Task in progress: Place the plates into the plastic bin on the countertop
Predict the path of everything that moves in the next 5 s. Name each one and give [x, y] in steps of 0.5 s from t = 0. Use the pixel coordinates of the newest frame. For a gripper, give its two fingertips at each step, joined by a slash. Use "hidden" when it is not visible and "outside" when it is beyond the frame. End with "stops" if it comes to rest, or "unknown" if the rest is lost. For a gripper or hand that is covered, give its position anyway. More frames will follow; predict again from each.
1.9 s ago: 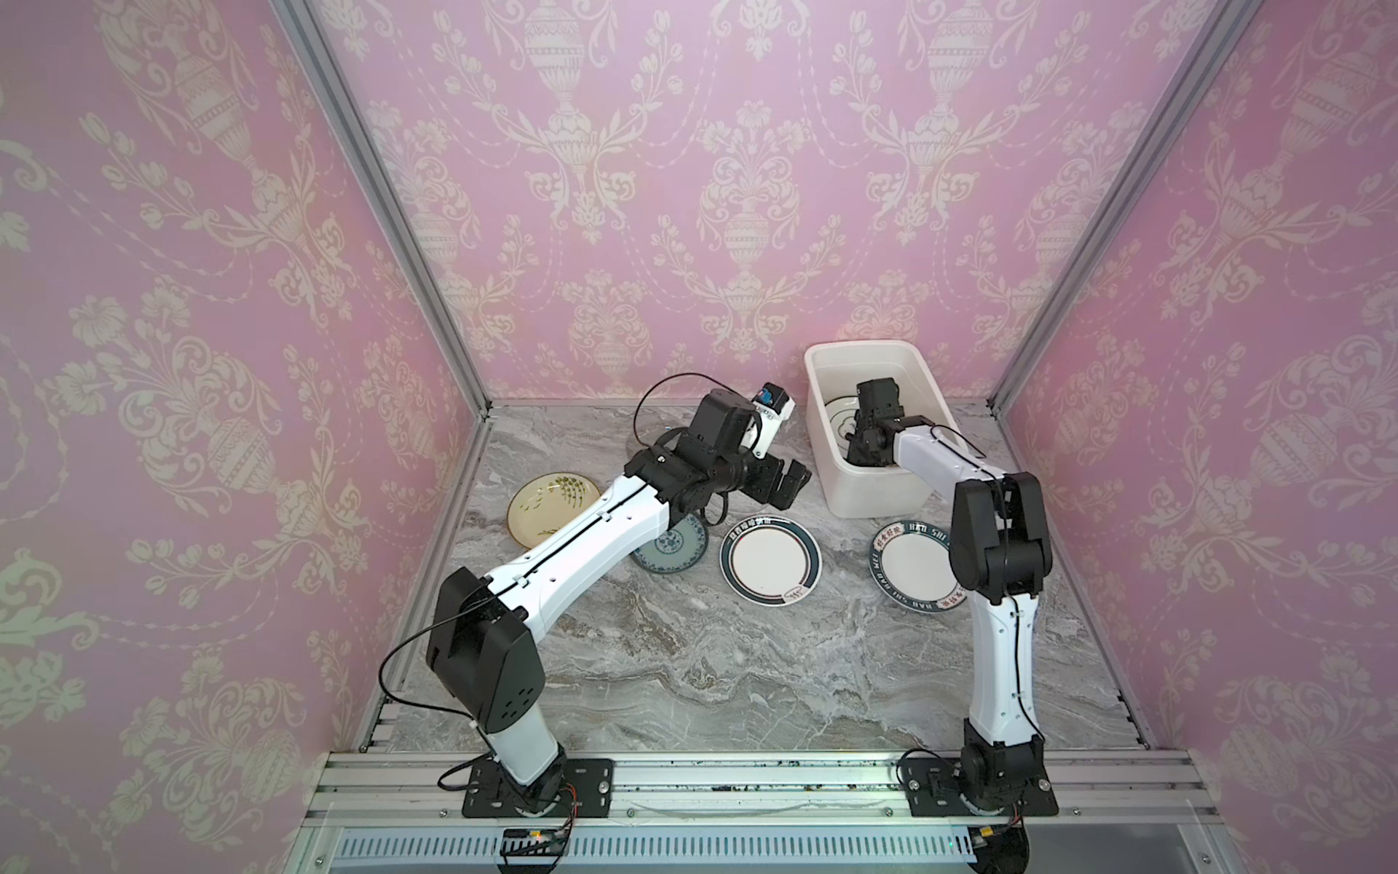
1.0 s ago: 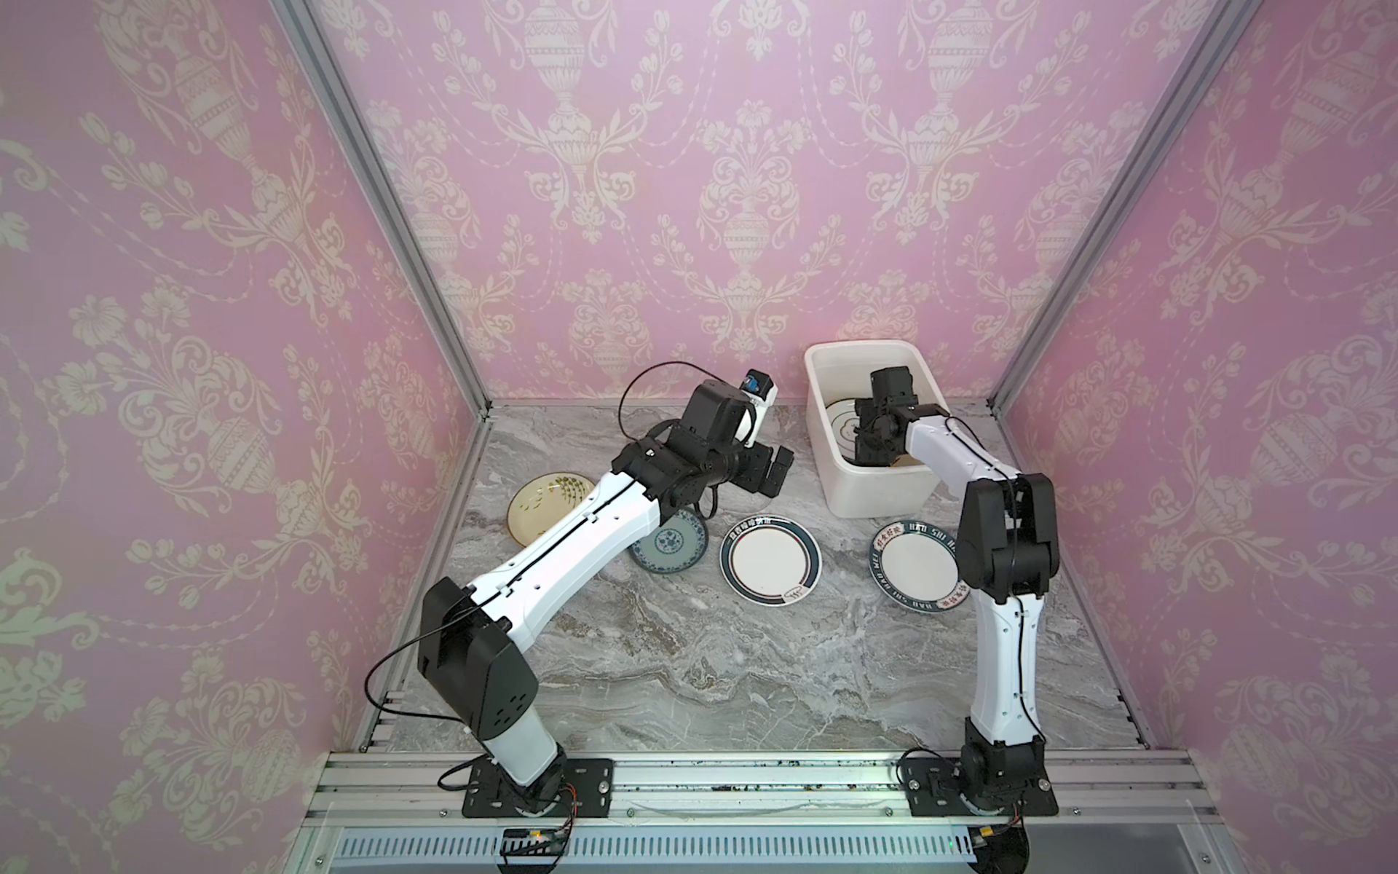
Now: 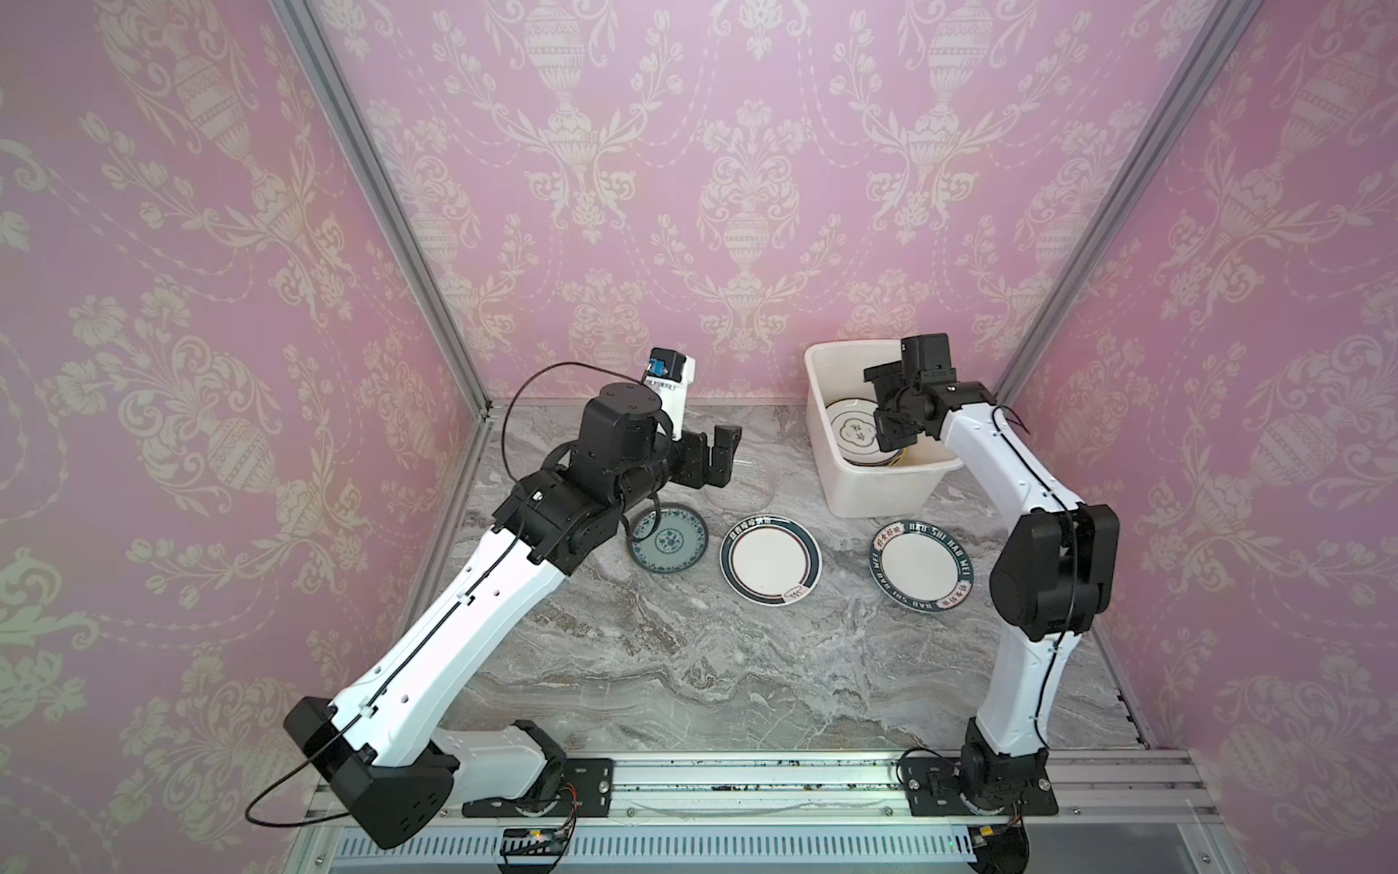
white plate with green and red rim: [771, 559] [771, 559] [771, 559] [771, 559] [771, 559] [771, 559] [782, 565] [767, 535] [758, 519] stops
robot's left gripper: [675, 419]/[739, 434] [673, 468]/[732, 463] [684, 573]/[732, 545] [700, 568]/[739, 538] [701, 570]/[738, 538] [695, 567]/[730, 533] [687, 564]/[721, 530] [701, 563]/[727, 542] [723, 537]/[729, 532] [727, 530]/[729, 528] [734, 530]/[736, 527]
robot's right gripper: [869, 381]/[879, 432] [871, 401]/[906, 437] [822, 556]/[850, 586] [817, 576]/[831, 602] [806, 571]/[813, 585] [805, 583]/[806, 585] [825, 591]/[826, 593] [811, 558]/[812, 559] [804, 544]/[805, 546] [799, 531]/[806, 544] [782, 508]/[787, 519]

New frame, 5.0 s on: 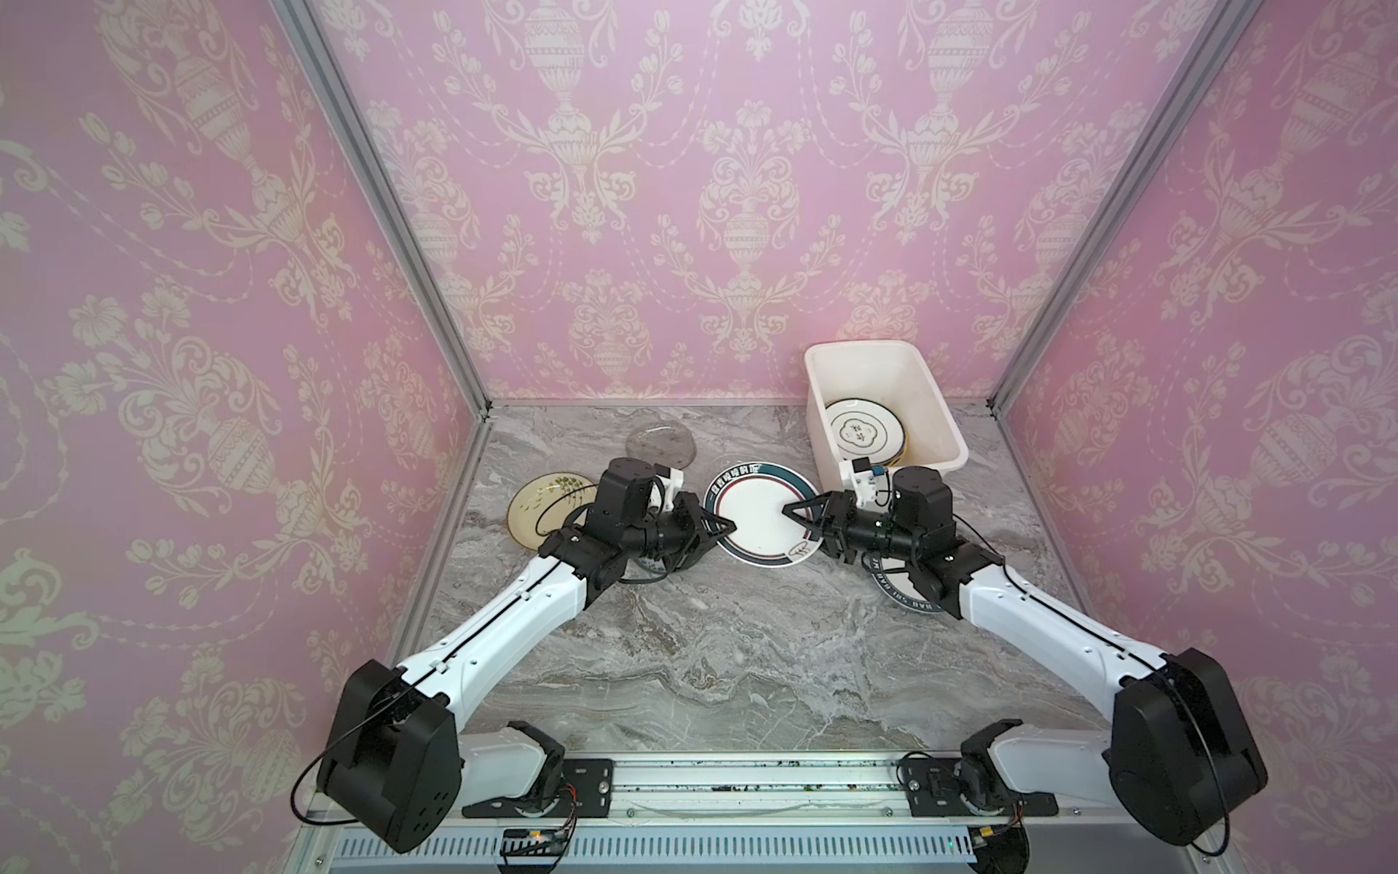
white plate with green and red rim: [762, 513] [767, 496] [813, 438] [860, 390] [875, 376] [869, 399] [869, 408] [867, 414] stops
robot's left gripper: [734, 531]/[736, 528] [737, 517]/[740, 513] [716, 475]/[745, 445] [690, 453]/[729, 434] [671, 450]/[712, 433] [659, 452]/[698, 432] [657, 463]/[696, 442] [651, 472]/[689, 449] [641, 484]/[678, 460] stops
robot's right gripper: [783, 509]/[788, 521] [786, 494]/[787, 497] [829, 444]/[829, 448] [884, 397]/[883, 402] [892, 384]/[891, 389] [885, 410]/[884, 414] [885, 422]/[884, 426] [879, 419]/[878, 423] [874, 424]/[873, 428] [875, 417]/[869, 440] [866, 425]/[860, 455]

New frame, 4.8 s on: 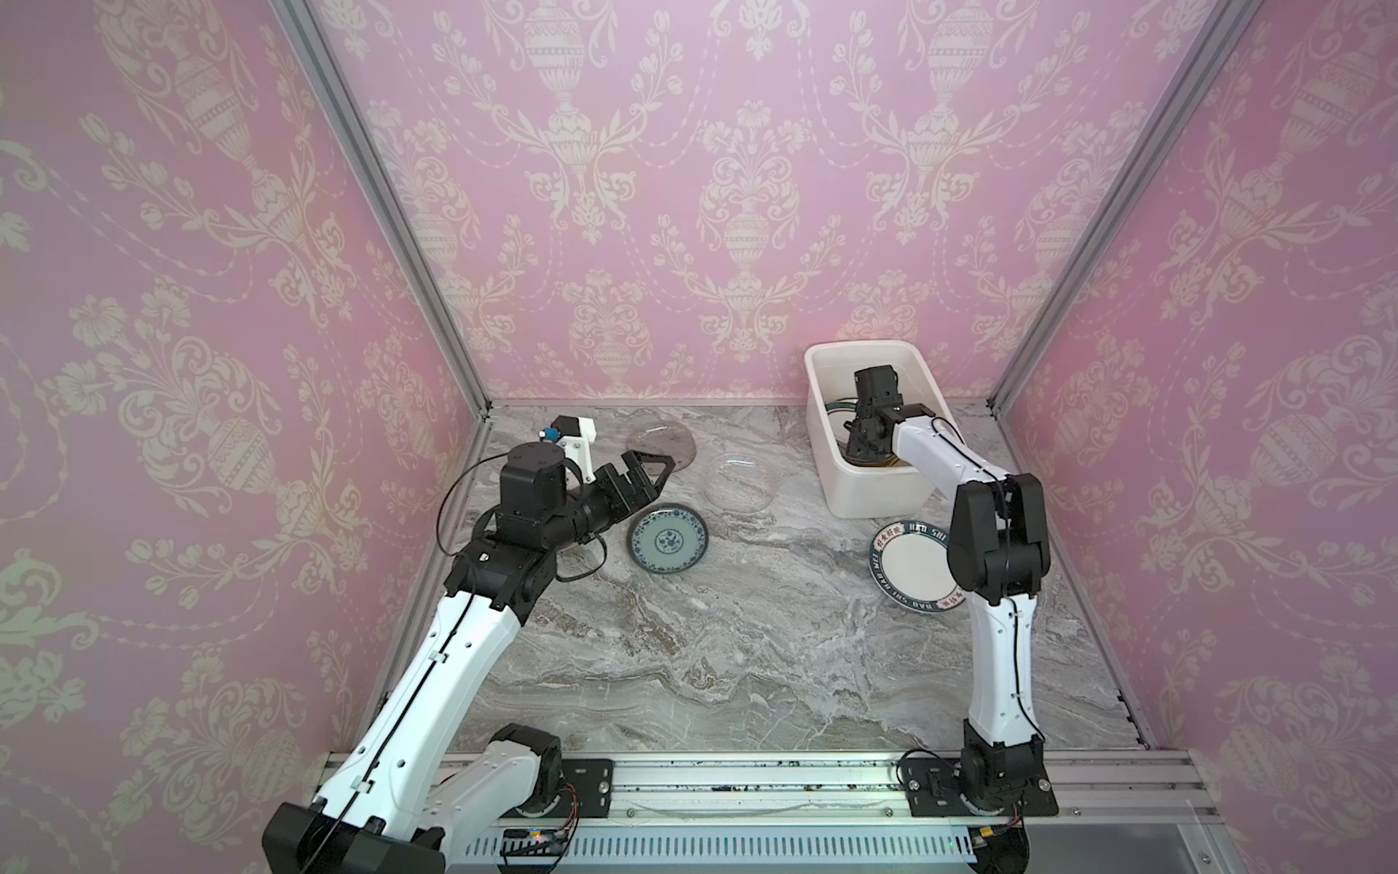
robot's left gripper: [635, 488]/[672, 462] [635, 491]/[672, 464] [639, 495]/[676, 467] [637, 478]/[676, 451] [630, 487]/[670, 461] [640, 485]/[679, 457] [715, 504]/[756, 484] [786, 549]/[826, 527] [810, 555]/[847, 533] stops
robot's right gripper: [868, 418]/[862, 447] [868, 422]/[861, 455] [868, 411]/[863, 456] [883, 402]/[883, 450] [879, 400]/[879, 449] [866, 358]/[879, 403] [941, 422]/[968, 464] [951, 566]/[976, 608] [951, 585]/[963, 617] [947, 589]/[950, 603] [952, 592]/[952, 594]

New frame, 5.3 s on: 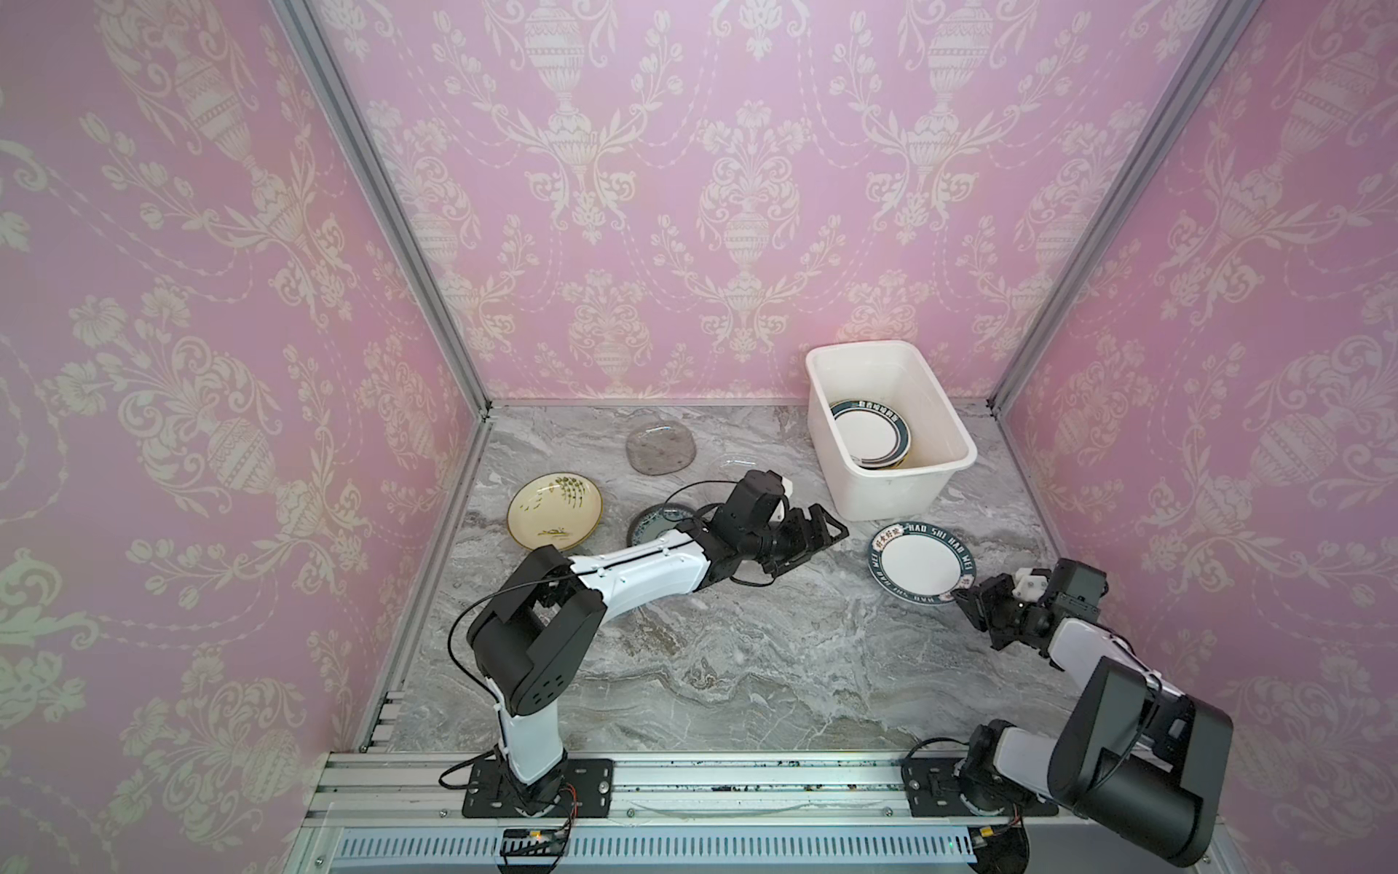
white plate with green lettered rim: [922, 564] [897, 562] [863, 560] [861, 556] [859, 553] [857, 550] [864, 539] [875, 492] [896, 388] [888, 383] [873, 408]
robot's left gripper: [810, 555]/[847, 532] [812, 557]/[844, 537] [808, 569]/[829, 553] [823, 553]/[826, 551] [819, 556]/[821, 554] [819, 550]/[821, 548] [808, 544]/[829, 524] [687, 472]/[719, 448] [670, 473]/[706, 451] [687, 460]/[726, 441] [691, 463]/[730, 444]
robot's right gripper: [953, 592]/[953, 593] [924, 590]/[924, 592] [898, 587]/[898, 589] [895, 587]/[896, 588] [888, 573]/[890, 588] [878, 565]/[878, 569] [890, 557]/[890, 560] [900, 501]/[900, 505] [921, 396]/[921, 400] [901, 392]/[901, 395] [885, 419]/[885, 422]

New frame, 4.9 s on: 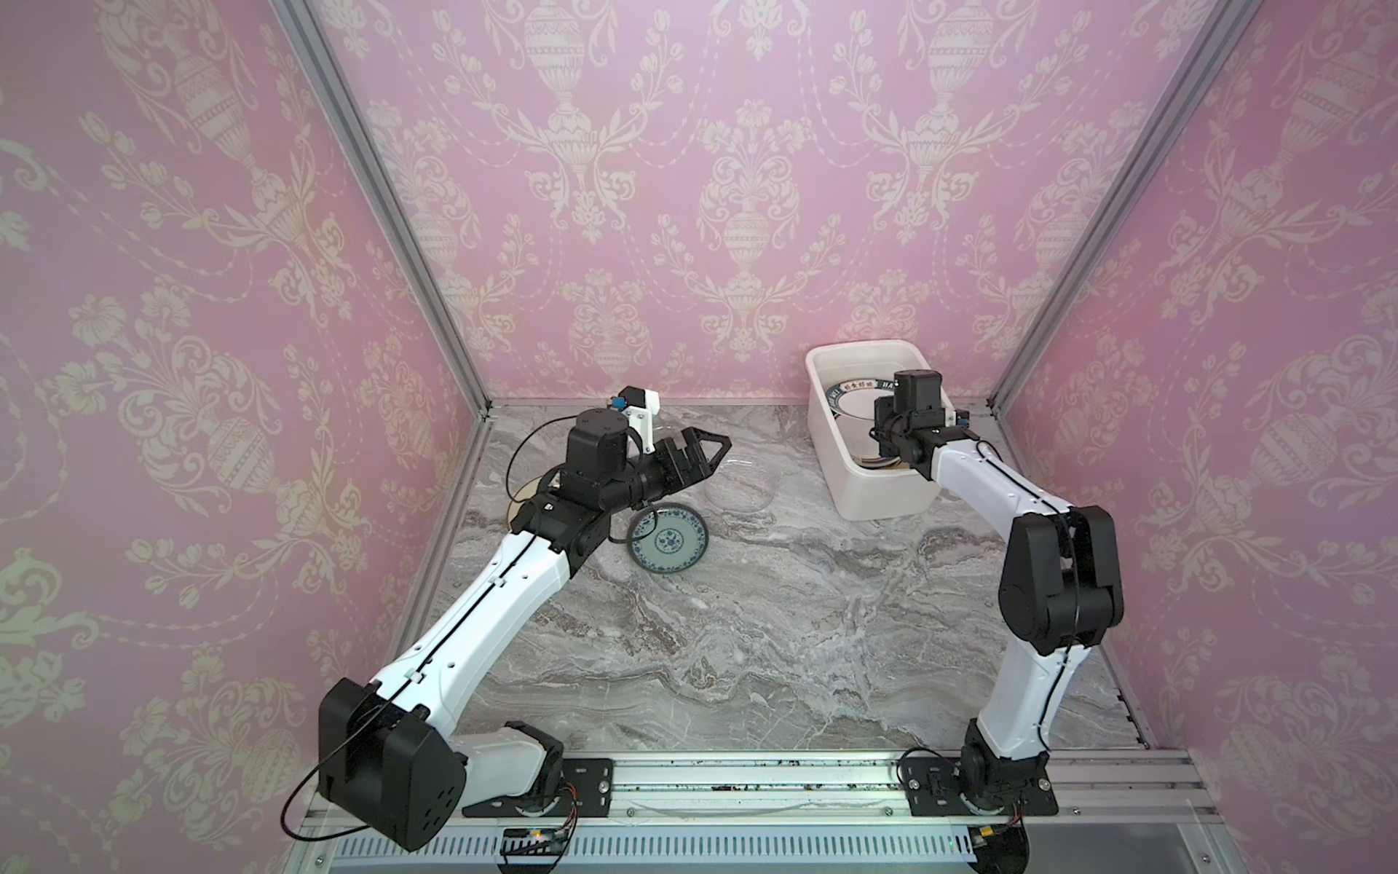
white plate with green lettered rim: [874, 404] [872, 422] stops
robot's left gripper: [690, 463]/[729, 443] [691, 465]/[731, 446] [695, 465]/[735, 444] [698, 463]/[738, 442] [698, 466]/[738, 444] [689, 460]/[728, 437] [674, 455]/[714, 433] [616, 463]/[662, 441] [571, 522]/[621, 487] [533, 569]/[564, 521] [514, 568]/[542, 529]
robot's right gripper: [885, 414]/[885, 417] [878, 435]/[879, 438] [874, 426]/[874, 439] [872, 424]/[873, 459] [870, 416]/[871, 459] [866, 414]/[871, 459] [867, 414]/[878, 460] [866, 371]/[888, 417] [770, 440]/[800, 459] [680, 569]/[712, 548] [666, 563]/[699, 540]

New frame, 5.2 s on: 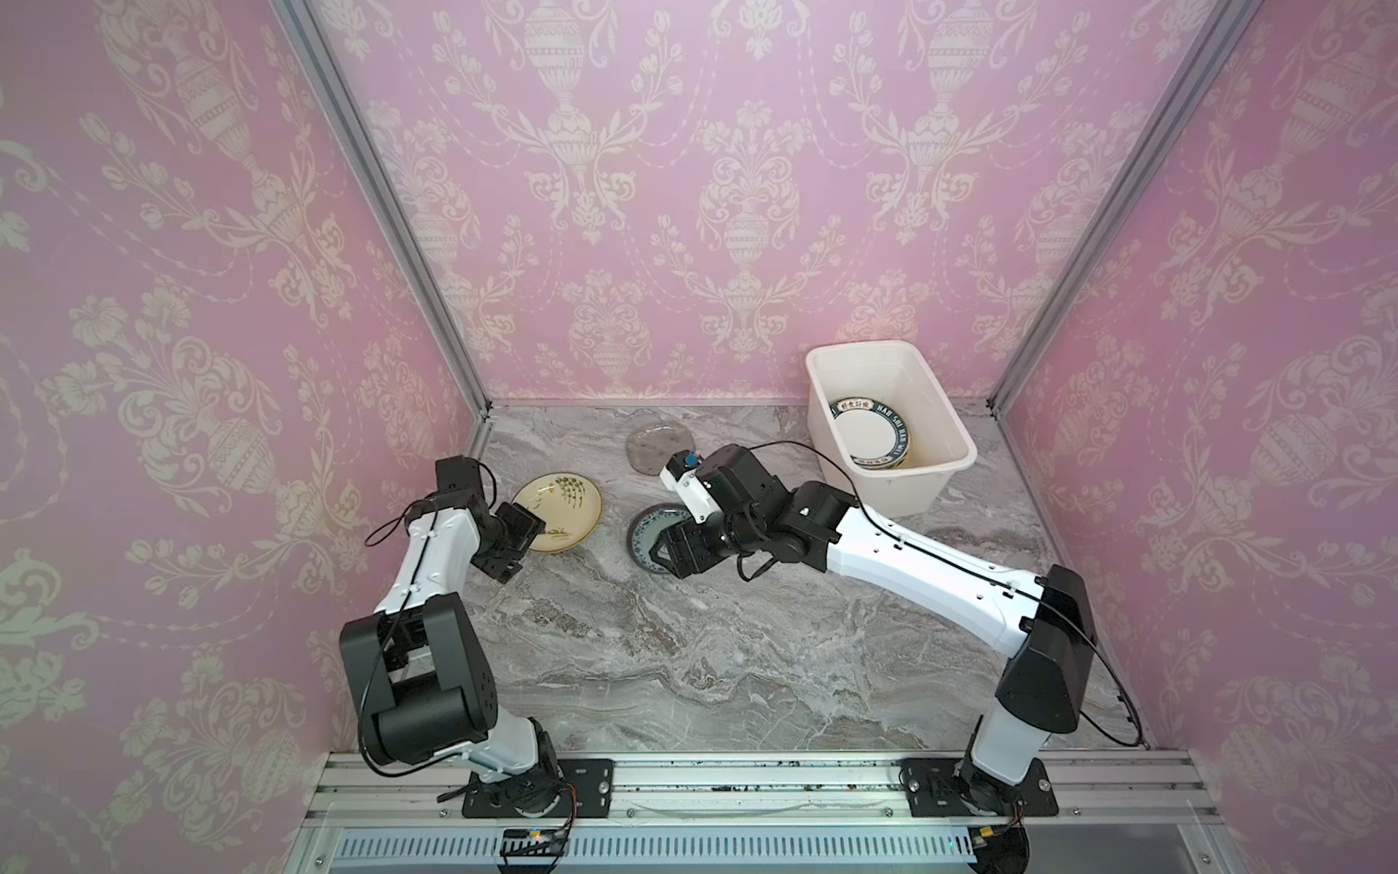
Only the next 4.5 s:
yellow floral plate: [555, 511] [559, 510] [563, 510] [567, 518] [564, 516] [596, 497] [664, 497] [684, 495] [737, 469] [838, 407]
robot's left gripper: [520, 565]/[542, 532] [532, 557]/[545, 535] [542, 553]/[546, 545] [545, 551]/[547, 547] [543, 556]/[545, 552] [573, 537]/[575, 533] [637, 541]/[640, 537] [656, 533]/[659, 529] [659, 513]/[676, 489] [649, 440]/[686, 413]
robot's right gripper: [652, 556]/[686, 538] [644, 552]/[681, 541] [657, 541]/[694, 532] [666, 526]/[704, 522] [677, 514]/[714, 516] [700, 479]/[731, 489] [713, 493]/[740, 506] [725, 495]/[730, 498] [741, 479]/[745, 481] [861, 408]/[864, 414]

